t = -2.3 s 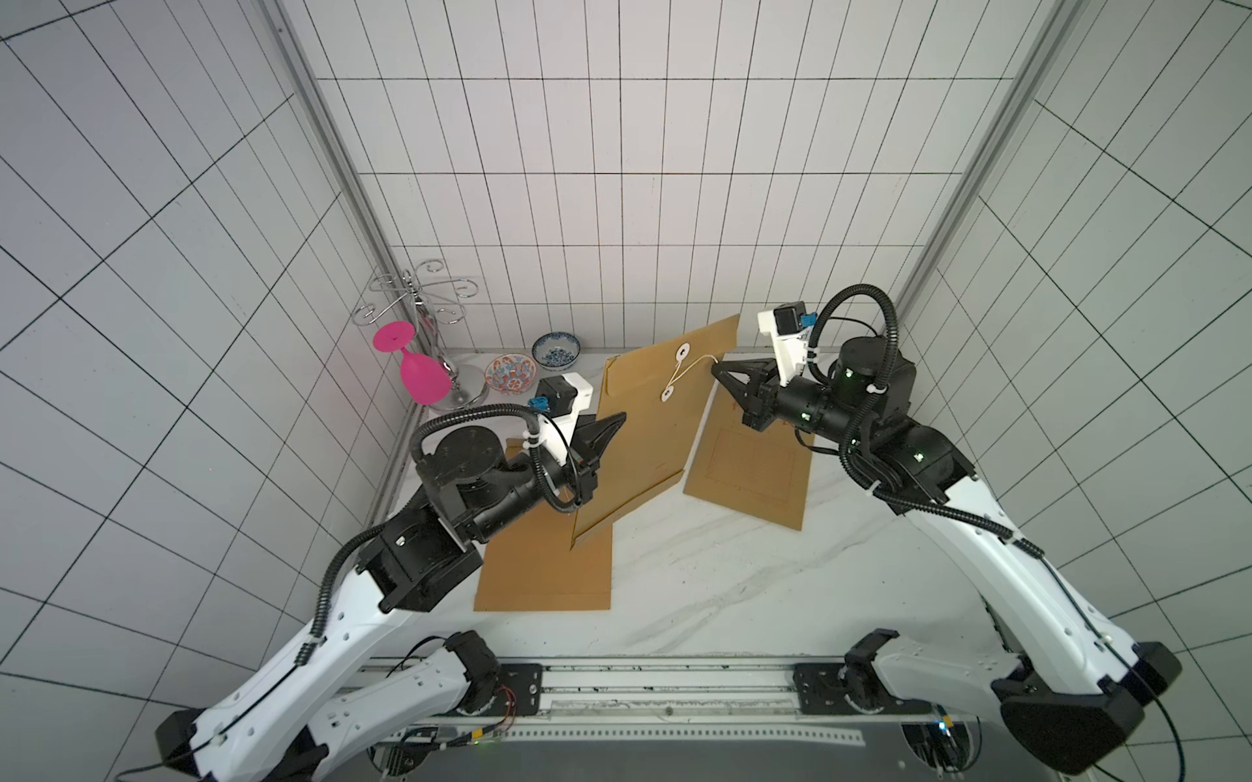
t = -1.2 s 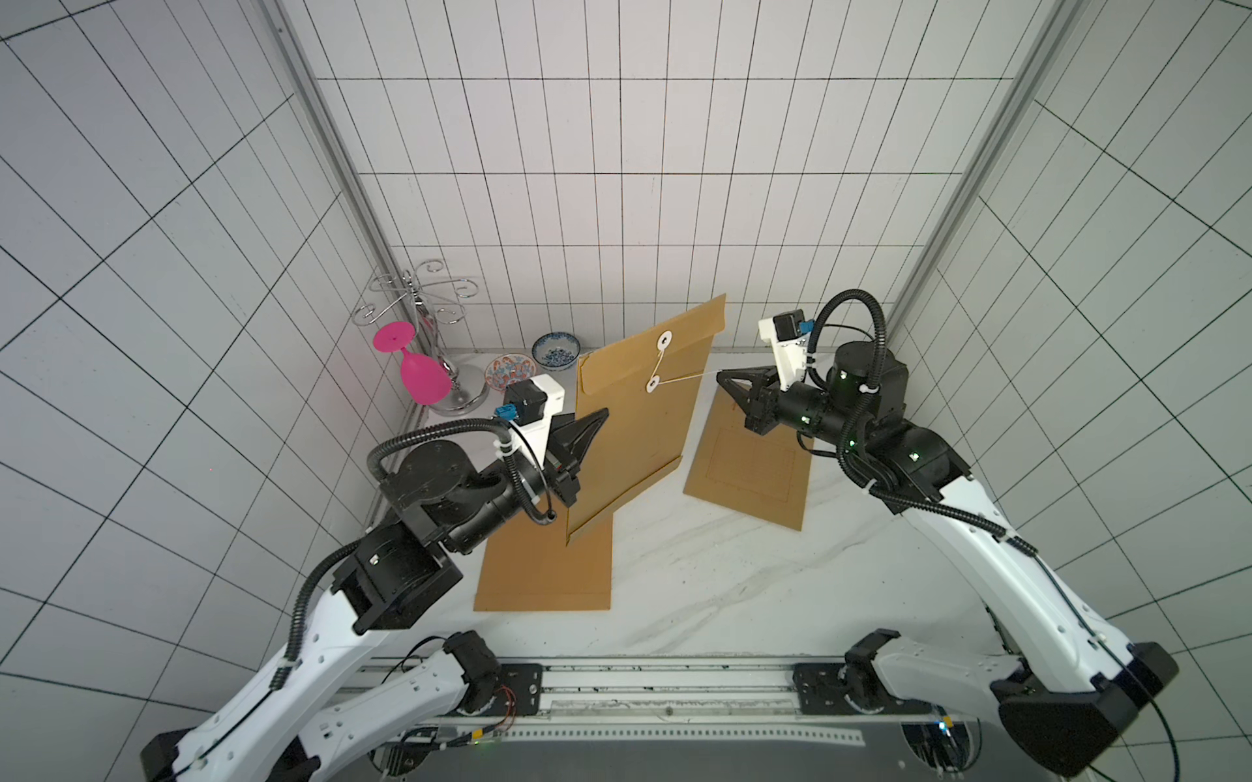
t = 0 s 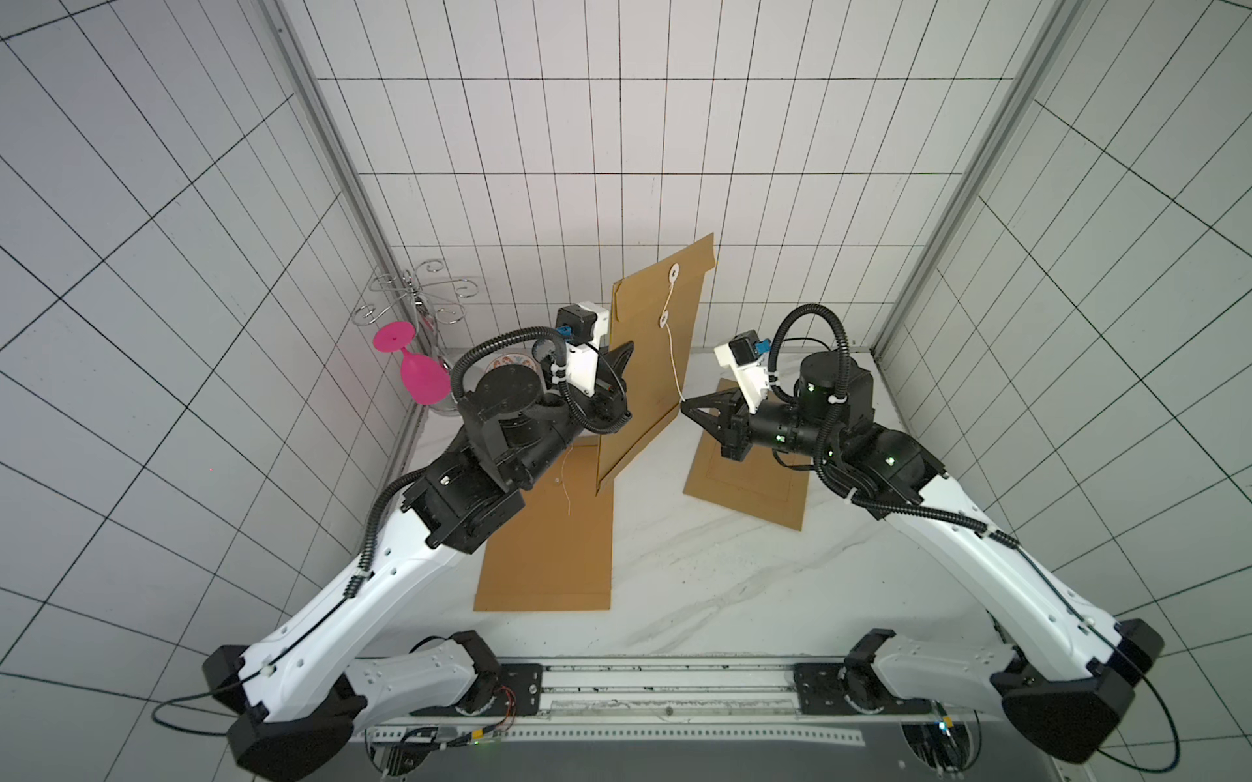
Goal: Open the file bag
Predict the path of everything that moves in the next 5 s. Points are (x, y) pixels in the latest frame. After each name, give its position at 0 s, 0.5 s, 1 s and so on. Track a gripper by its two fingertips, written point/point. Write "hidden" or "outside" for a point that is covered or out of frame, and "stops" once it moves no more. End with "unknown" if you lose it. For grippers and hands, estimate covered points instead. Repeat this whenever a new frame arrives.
brown string-tie file bag: (650, 358) (647, 373) (644, 389) (634, 422) (632, 446) (628, 449) (630, 444) (639, 446) (638, 446) (630, 419) (624, 388)
robot's left gripper: (630, 346)/(630, 346) (633, 347)/(634, 347) (636, 370)/(637, 370) (629, 403)/(629, 403) (629, 421)/(629, 421) (623, 429)/(623, 429) (615, 429)/(615, 429) (620, 434)/(620, 434) (616, 434)/(617, 434) (612, 429)/(612, 429) (601, 370)/(601, 370)
robot's right gripper: (681, 408)/(682, 407) (662, 428)/(663, 428) (661, 429)/(661, 428) (673, 405)/(674, 404) (681, 388)/(681, 387) (701, 372)/(702, 371) (721, 370)/(722, 370) (736, 367)/(737, 366) (746, 373)/(746, 373) (745, 378)/(746, 378) (708, 404)/(709, 404)

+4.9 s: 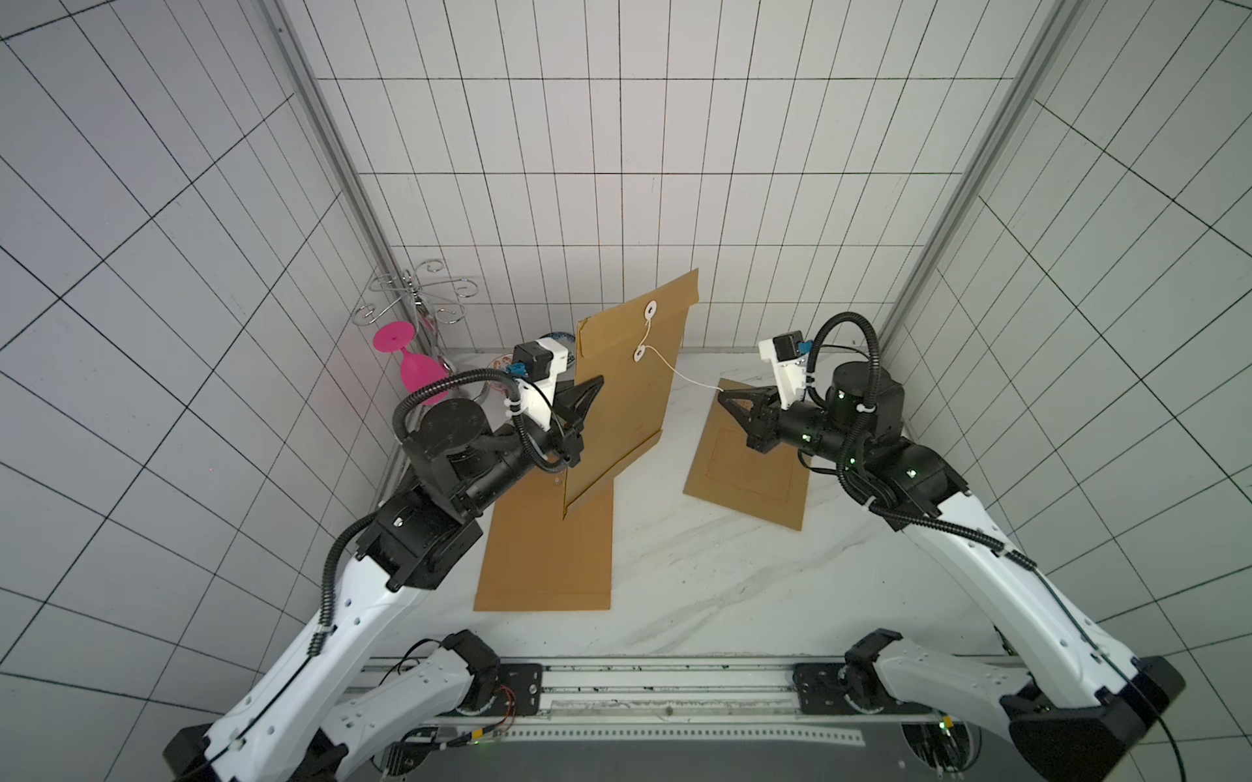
brown string-tie file bag: (622, 393) (630, 367) (638, 340) (644, 364) (643, 413) (638, 443) (628, 462) (618, 463) (600, 454) (605, 467) (617, 478)
robot's left gripper: (600, 379)/(600, 379) (604, 330)/(605, 330) (616, 328)/(616, 328) (627, 346)/(628, 347) (631, 391)/(631, 391) (637, 419)/(637, 419) (628, 433)/(628, 433) (618, 429)/(618, 429) (596, 418)/(596, 418) (601, 430)/(601, 430) (612, 450)/(612, 450)
robot's right gripper: (718, 397)/(719, 397) (684, 420)/(685, 420) (670, 430)/(670, 429) (667, 425)/(667, 424) (666, 416)/(667, 415) (669, 412)/(669, 411) (687, 398)/(688, 397) (709, 383)/(709, 382) (765, 371)/(766, 371) (800, 307)/(801, 306) (808, 258)/(809, 258)

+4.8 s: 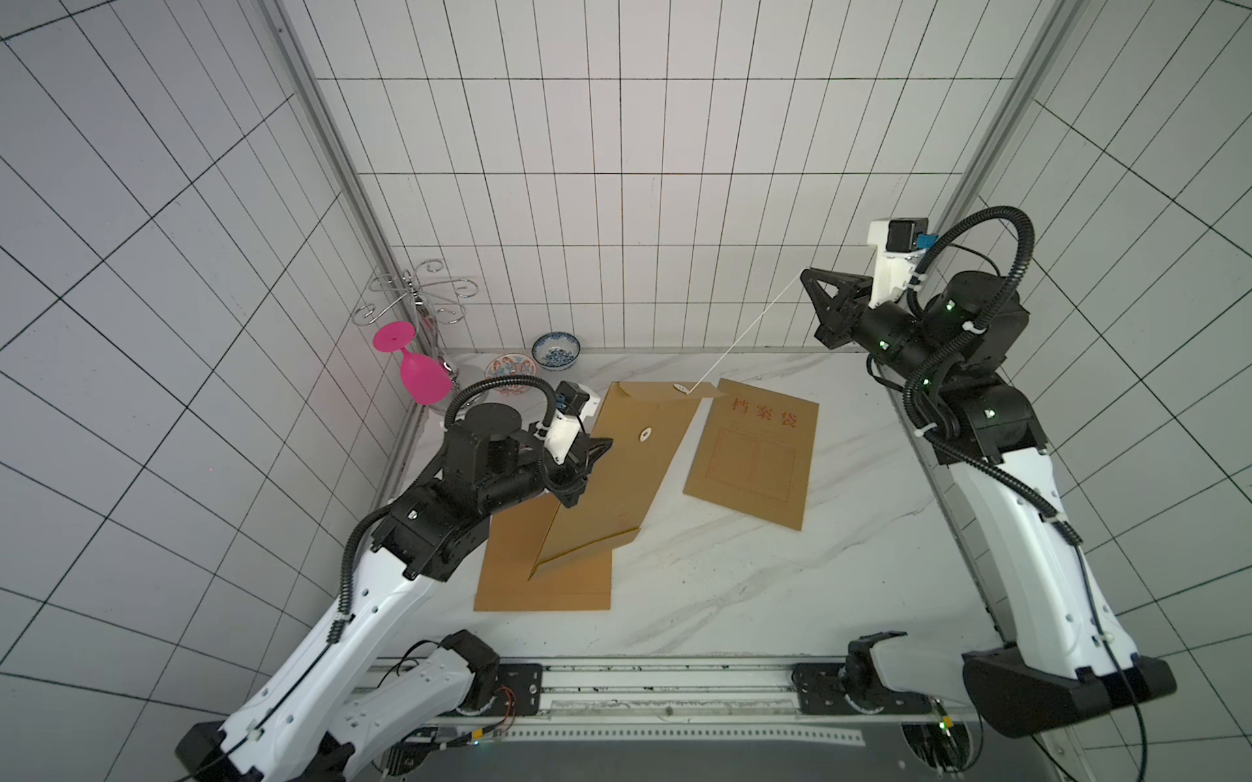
brown string-tie file bag: (614, 475) (622, 483) (621, 444) (626, 410) (655, 401) (678, 403) (682, 406) (683, 403) (691, 392) (729, 374) (727, 416)
robot's left gripper: (609, 442)/(609, 442) (612, 456)/(612, 456) (596, 441)/(596, 441) (595, 403)/(595, 403) (620, 389)/(620, 389) (629, 391)/(629, 391) (629, 391)/(629, 391) (631, 392)/(631, 392) (611, 357)/(633, 396) (538, 348)/(592, 375) (515, 358)/(572, 377)
robot's right gripper: (806, 273)/(807, 273) (798, 255)/(811, 252) (811, 298)/(854, 291) (777, 345)/(804, 314) (748, 367)/(759, 317) (757, 346)/(764, 296) (774, 334)/(780, 292) (778, 319)/(778, 310) (777, 317)/(777, 316) (783, 326)/(784, 325) (750, 360)/(750, 359)

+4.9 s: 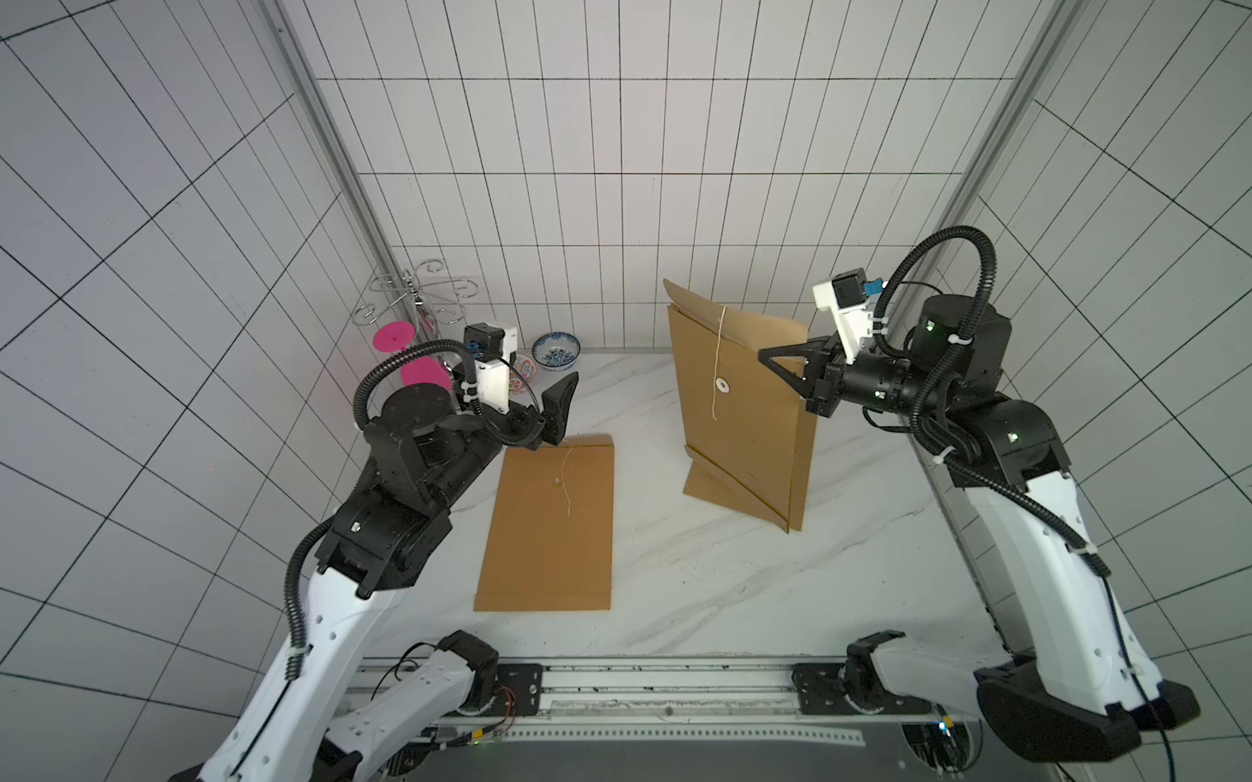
brown string-tie file bag: (743, 407) (667, 447) (611, 472) (565, 508) (599, 545) (601, 532) stops
robot's left gripper: (517, 356)/(575, 376) (476, 345)/(541, 356) (461, 234)/(536, 239) (479, 241)/(550, 248) (495, 259)/(562, 268) (494, 265)/(561, 275) (502, 271)/(567, 282) (518, 297)/(578, 308) (533, 353)/(589, 362) (575, 373)/(626, 387) (666, 404)/(705, 417)
robot's right gripper: (760, 354)/(760, 354) (691, 383)/(691, 383) (623, 412)/(623, 412) (590, 431)/(590, 430) (628, 457)/(629, 457) (634, 446)/(634, 446) (635, 441)/(635, 441) (638, 445)/(646, 445) (639, 441)/(668, 441) (705, 403)/(750, 404) (777, 441)/(819, 462)

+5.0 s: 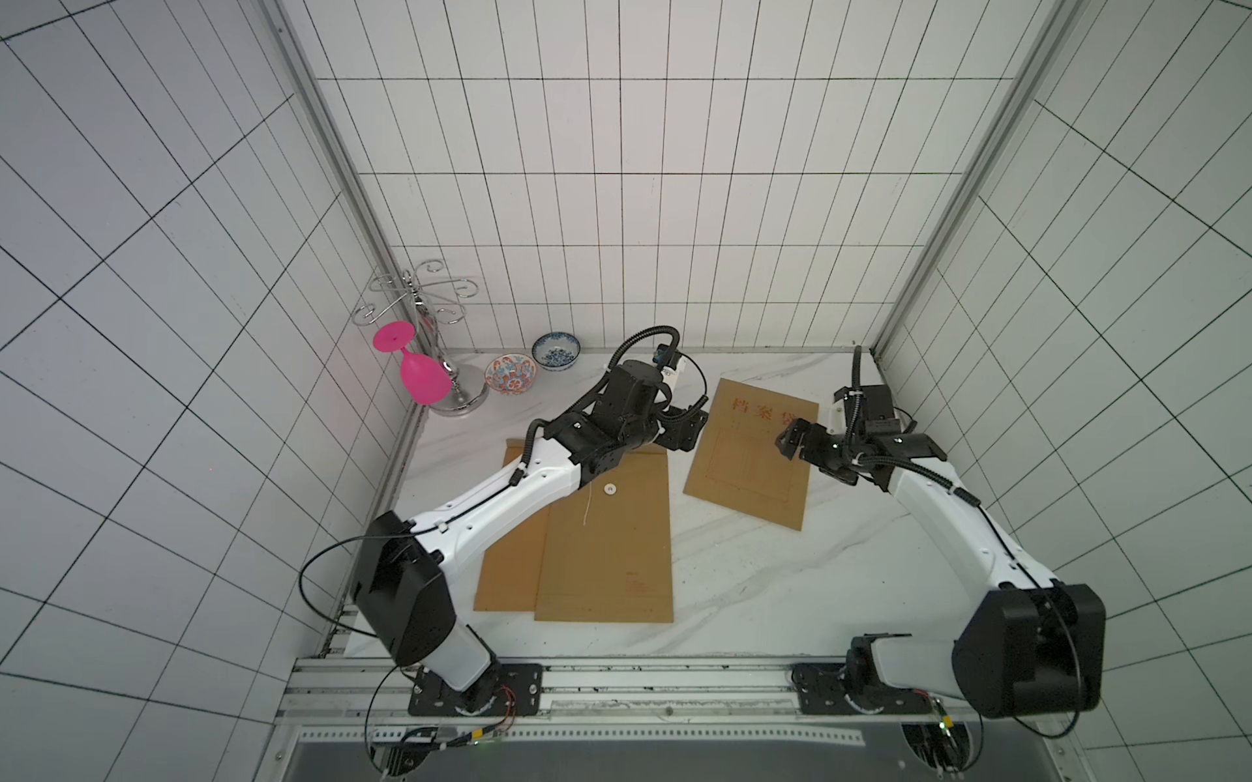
robot's left gripper: (667, 404)/(705, 417) (703, 420)/(730, 428) (694, 432)/(719, 439) stops
robot's right gripper: (777, 441)/(819, 462) (809, 442)/(837, 477) (805, 454)/(825, 483) (805, 454)/(821, 479) (809, 449)/(824, 474) (804, 440)/(813, 462) (803, 431)/(808, 450) (803, 449)/(807, 459) (801, 465)/(803, 472) stops

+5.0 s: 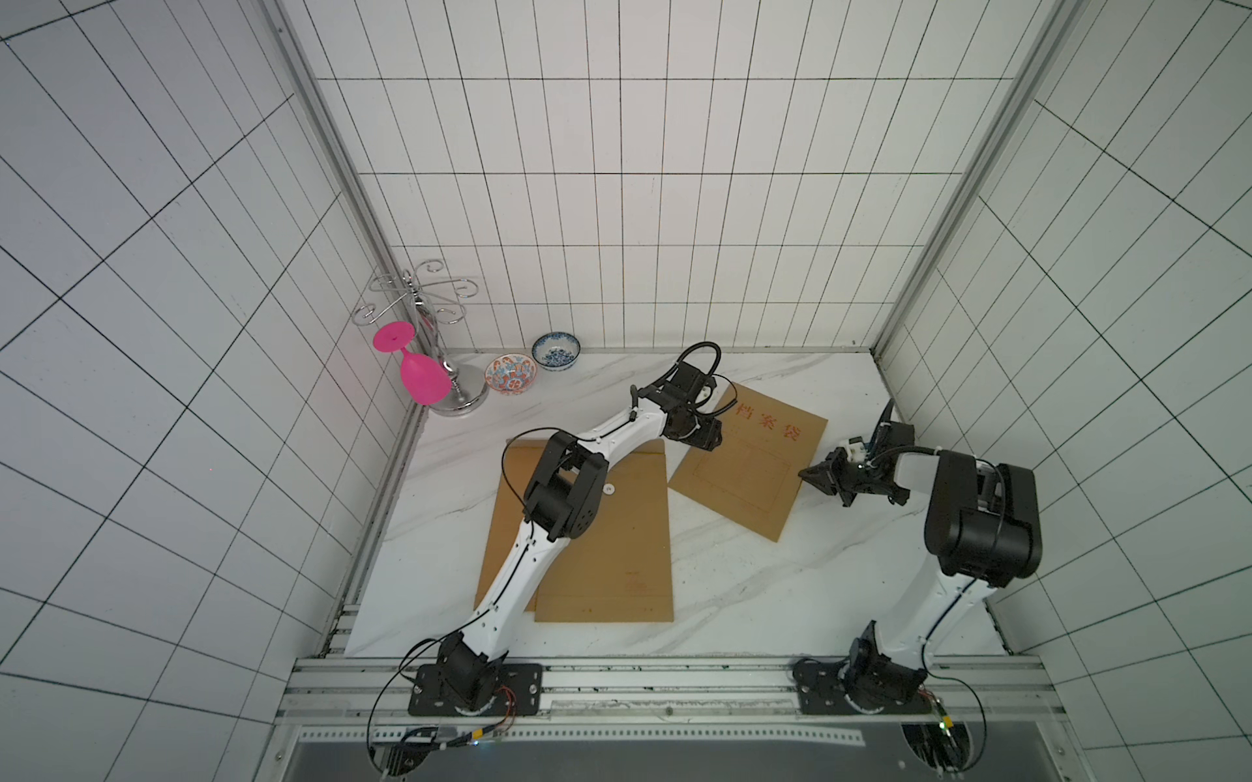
brown file bag with red lettering: (747, 461) (777, 440) (786, 436) (785, 436) (780, 436) (780, 438) (810, 384) (766, 323) (720, 269) (731, 216) (722, 174)
robot's left gripper: (701, 437)/(723, 444) (727, 389)/(760, 407) (747, 453)/(773, 493) (757, 469)/(776, 509) (764, 465)/(771, 480) (774, 454)/(774, 455) (750, 363)/(750, 363) (687, 309)/(688, 310) (653, 313)/(654, 314) (628, 289)/(628, 289) (607, 287)/(607, 288)
robot's right gripper: (799, 474)/(799, 474) (820, 447)/(820, 447) (826, 438)/(826, 439) (824, 433)/(824, 434) (817, 434)/(817, 435) (829, 396)/(836, 417) (881, 342)/(902, 368) (908, 322)/(941, 342) (866, 335)/(889, 349) (801, 296)/(798, 299) (794, 249)/(778, 240)

